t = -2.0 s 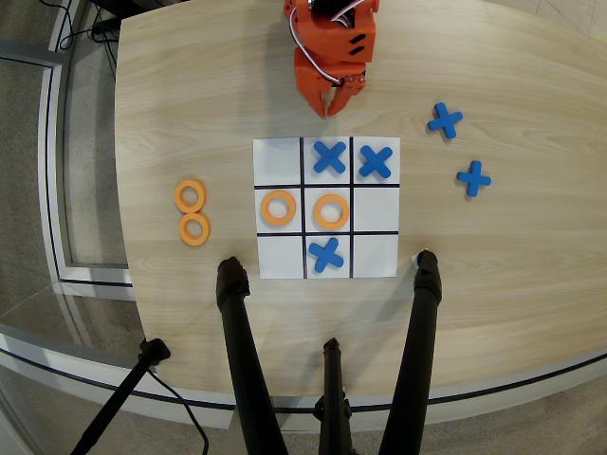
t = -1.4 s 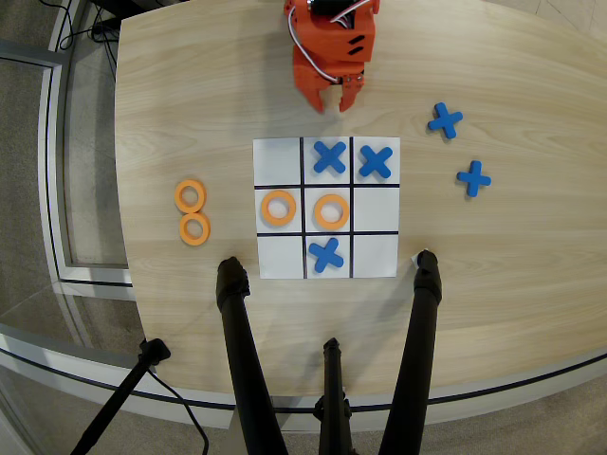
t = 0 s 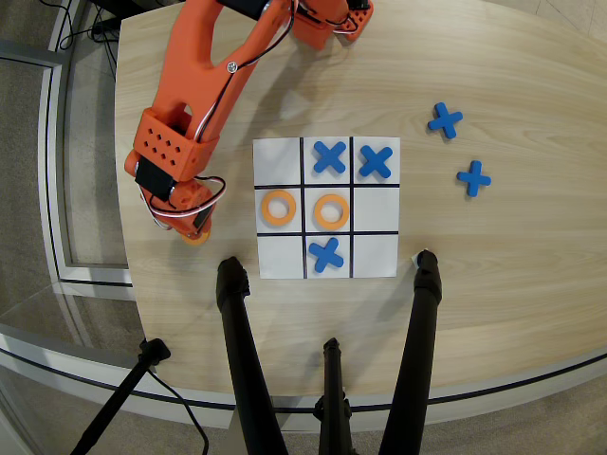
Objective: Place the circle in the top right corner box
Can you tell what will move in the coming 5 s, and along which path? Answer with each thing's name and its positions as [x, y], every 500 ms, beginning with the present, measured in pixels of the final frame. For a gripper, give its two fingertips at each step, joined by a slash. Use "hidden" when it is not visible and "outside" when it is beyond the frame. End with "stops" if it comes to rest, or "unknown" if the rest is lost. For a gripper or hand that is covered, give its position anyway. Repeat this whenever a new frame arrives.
orange ring: hidden hidden hidden hidden hidden hidden hidden hidden [198, 152] [217, 149] hidden
gripper: [187, 217]/[201, 226] [197, 198]/[211, 207] [190, 203]/[204, 212] [189, 199]/[203, 208] [195, 194]/[213, 203] [195, 196]/[212, 205] [199, 181]/[216, 191] [211, 151]/[228, 161] [213, 147]/[216, 148] [229, 155]/[232, 157] [297, 245]/[301, 246]

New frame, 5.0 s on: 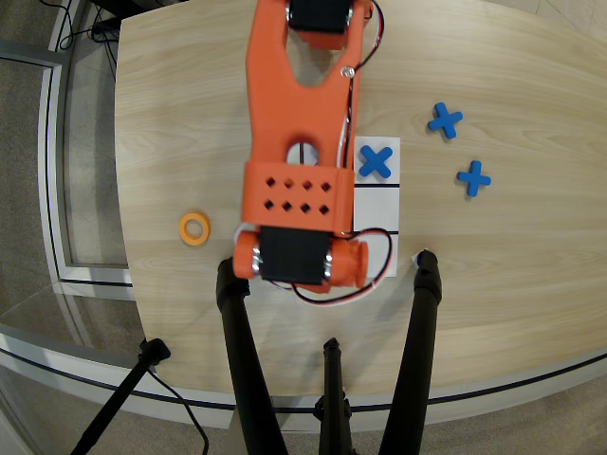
gripper: [297, 245]/[301, 246] [300, 260]/[303, 261] [295, 264]/[298, 265] [292, 264]/[295, 265] [291, 265]/[304, 272] [291, 277]/[312, 283] [327, 127]/[346, 128] [328, 104]/[331, 104] [274, 91]/[274, 91] [241, 22]/[241, 22] [241, 22]/[241, 22]

